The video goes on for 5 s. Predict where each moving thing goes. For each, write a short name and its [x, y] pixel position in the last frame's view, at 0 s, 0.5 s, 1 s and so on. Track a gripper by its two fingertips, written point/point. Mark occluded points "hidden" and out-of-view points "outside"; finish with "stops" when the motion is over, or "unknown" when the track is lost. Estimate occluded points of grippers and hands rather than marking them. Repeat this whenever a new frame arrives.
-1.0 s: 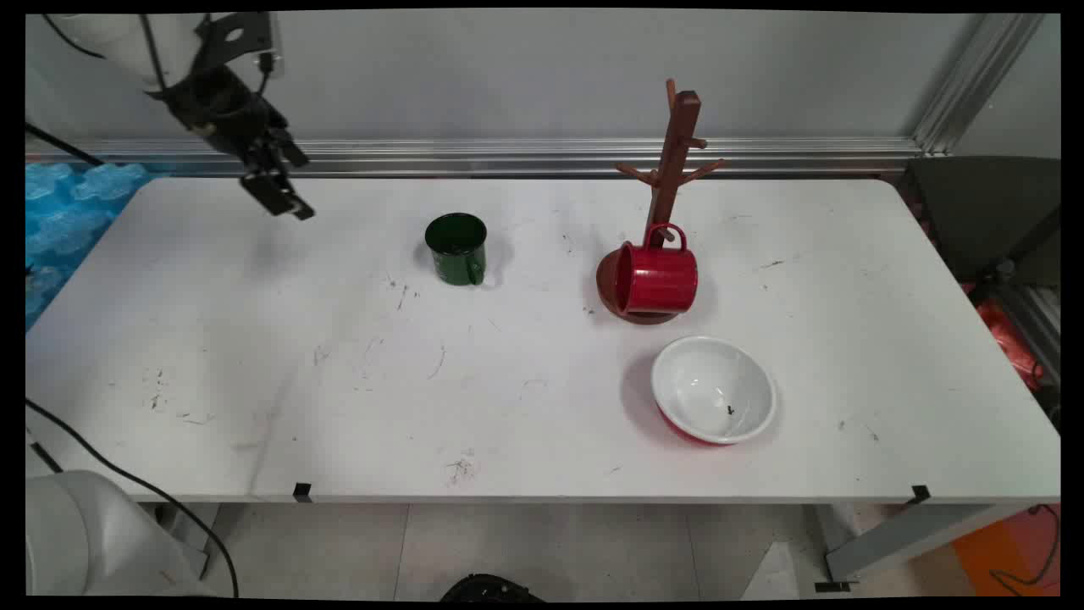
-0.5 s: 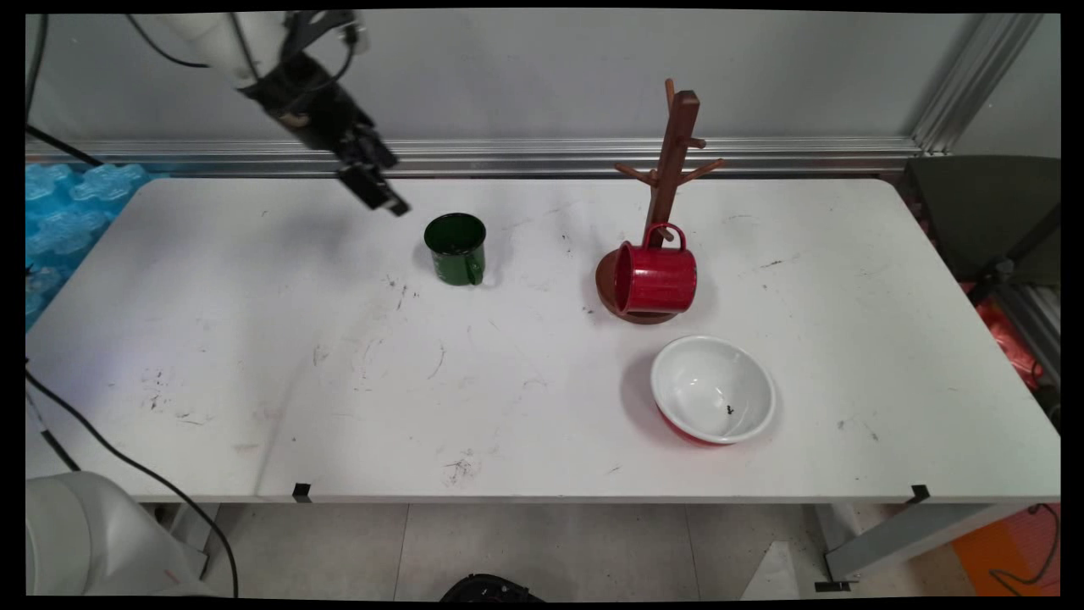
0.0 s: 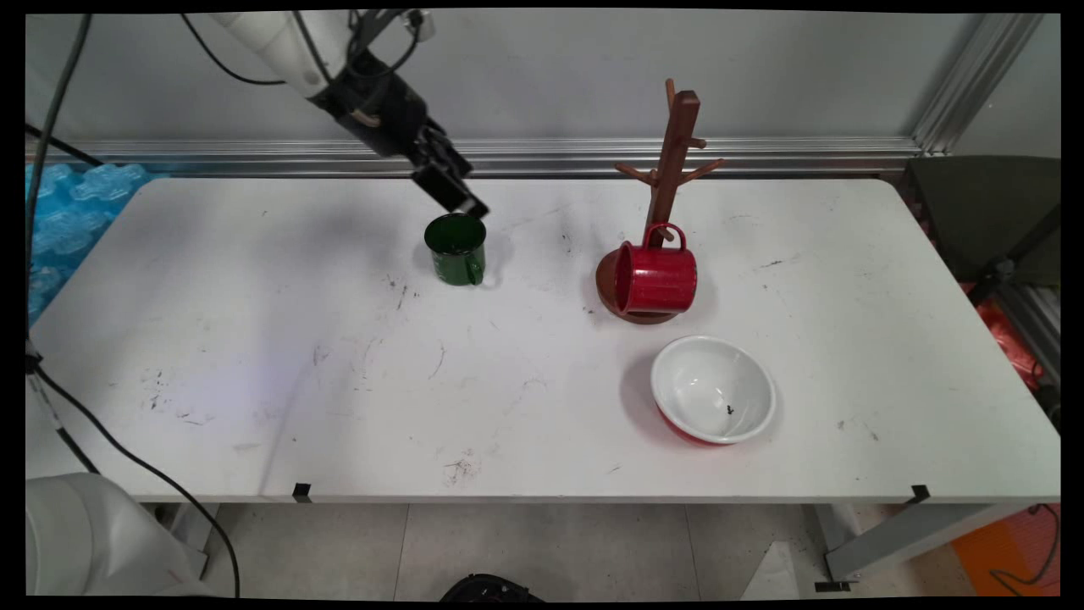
red mug: [657, 276] [657, 276] [657, 276] [657, 276] [657, 276] [657, 276] [657, 276] [655, 275] [655, 276] [647, 277] [623, 272]
black robot gripper: [484, 213]/[469, 169] [547, 237]/[527, 196] [579, 261]/[557, 220] [603, 287]/[580, 245] [625, 295]/[599, 255] [637, 297]/[619, 260] [646, 302]/[628, 266] [643, 298]/[633, 278] [641, 297]/[636, 287] [633, 298]/[628, 288] [604, 293]/[601, 283]

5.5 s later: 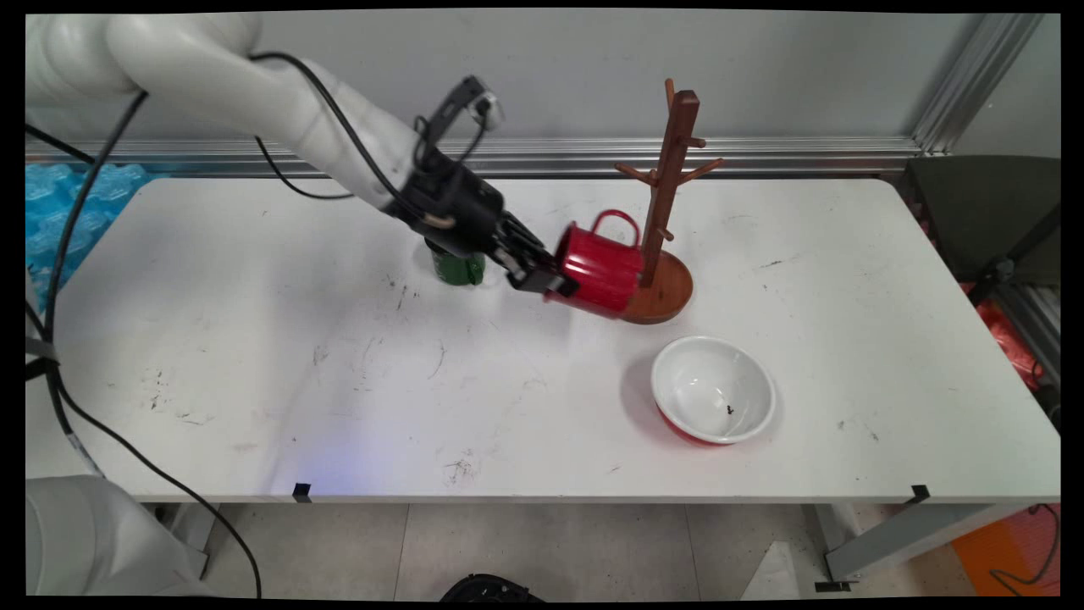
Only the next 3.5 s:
red mug: [596, 268] [539, 250] [478, 259] [436, 277] [419, 280] [417, 280] [424, 286] [429, 293]
black robot gripper: [574, 288]/[572, 278] [513, 266]/[513, 256] [449, 271]/[452, 261] [406, 289]/[410, 279] [386, 292]/[392, 283] [384, 292]/[391, 284] [392, 300]/[399, 291] [396, 307]/[403, 298]

